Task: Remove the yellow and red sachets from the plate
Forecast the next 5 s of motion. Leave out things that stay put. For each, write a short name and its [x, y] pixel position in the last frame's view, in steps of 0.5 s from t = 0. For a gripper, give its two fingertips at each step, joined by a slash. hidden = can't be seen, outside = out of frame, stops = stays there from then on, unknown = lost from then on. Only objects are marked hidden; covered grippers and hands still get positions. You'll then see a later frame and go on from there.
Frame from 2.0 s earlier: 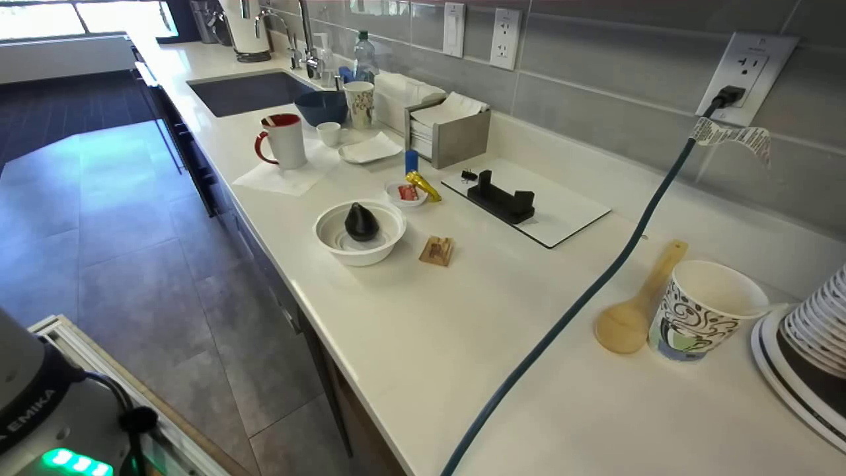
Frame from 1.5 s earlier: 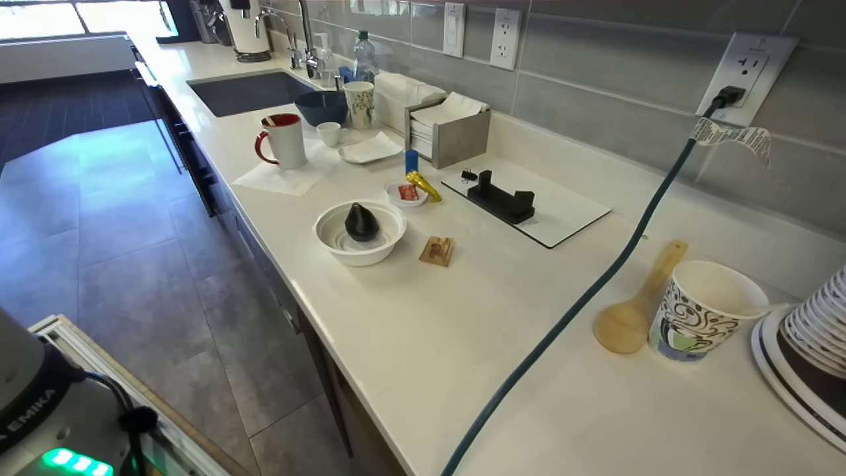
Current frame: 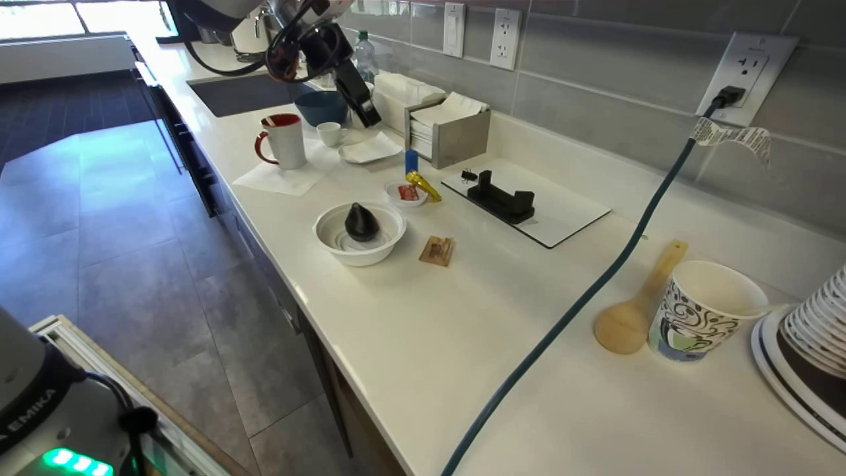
yellow sachet: [423, 186] [423, 186] [423, 186] [423, 186] [424, 187] [425, 187] [426, 188] [431, 185] [437, 174] [441, 172] [432, 201]
gripper: [377, 121]/[372, 123] [384, 120]/[378, 122] [392, 137]/[384, 143] [400, 150]/[392, 155] [412, 160]/[403, 164] [419, 169]/[412, 170] [419, 173]/[417, 174] [418, 172]/[418, 172] [428, 155]/[428, 155] [431, 146]/[431, 146] [426, 176]/[426, 176]

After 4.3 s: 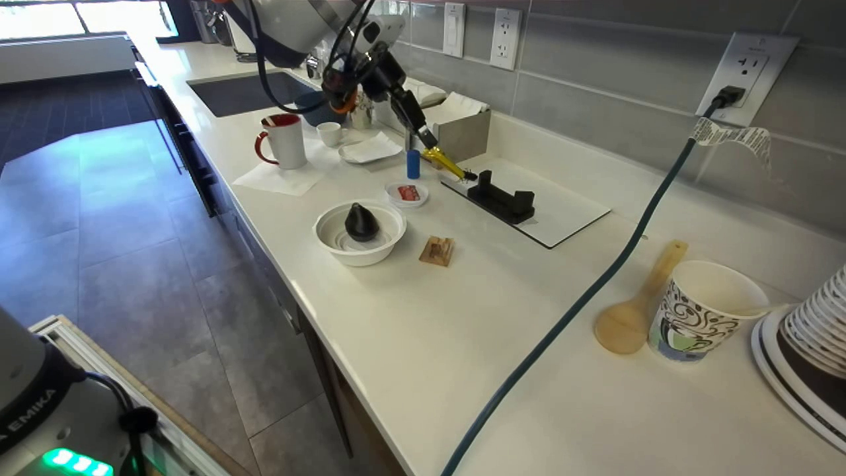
yellow sachet: [444, 163] [435, 191] [433, 224] [432, 246] [440, 243] [438, 252] stops
gripper: [434, 144]/[434, 144] [425, 162]/[425, 162] [429, 200]/[429, 200] [427, 221]/[427, 221] [435, 218]/[435, 218] [430, 203]/[435, 209] [428, 179]/[424, 185] [469, 165]/[445, 165] [448, 156]/[415, 151] [422, 160]/[382, 154] [419, 165]/[374, 161]

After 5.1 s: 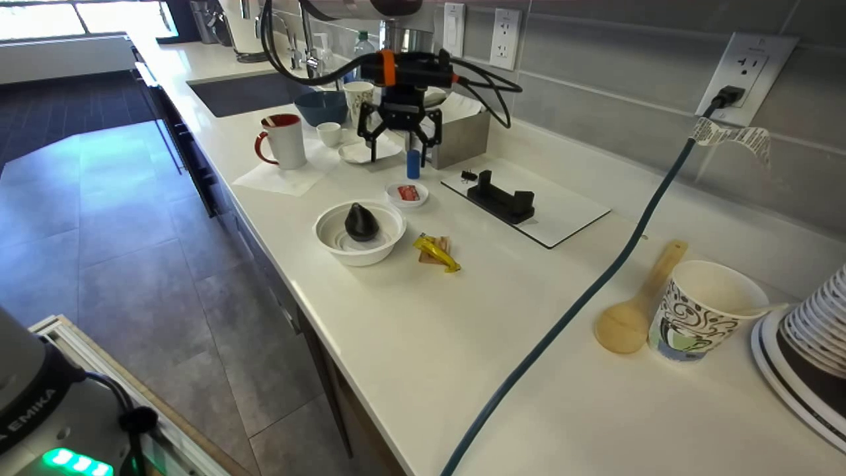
red sachet: [408, 193] [408, 193] [408, 193] [408, 193] [408, 193] [408, 193] [409, 193] [413, 188] [426, 186] [441, 214] [435, 234]
gripper: [422, 165]/[378, 162] [424, 166]/[379, 163] [427, 166]/[384, 165] [422, 177]/[396, 177] [423, 184]/[402, 184] [425, 188]/[399, 188] [422, 191]/[404, 191] [414, 185]/[413, 185] [431, 174]/[431, 174] [447, 213]/[446, 213] [439, 230]/[438, 230]

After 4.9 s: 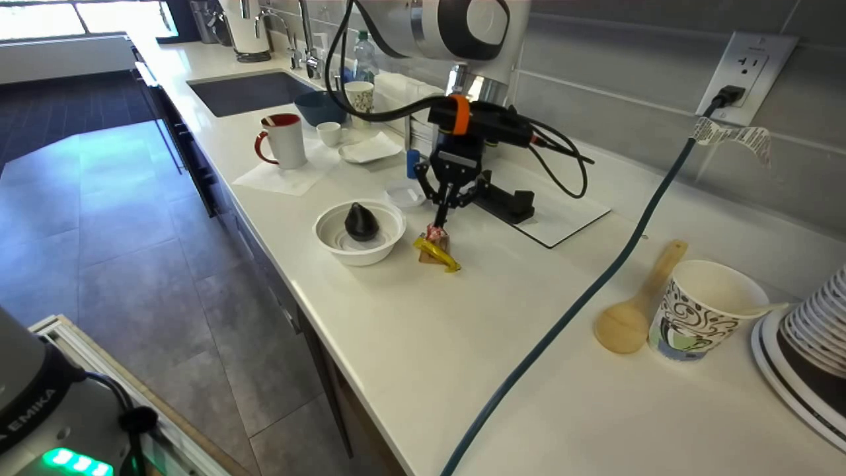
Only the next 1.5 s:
gripper: [440, 227]/[439, 227] [443, 236]/[431, 233] [456, 198]/[414, 189] [389, 146]/[334, 138]

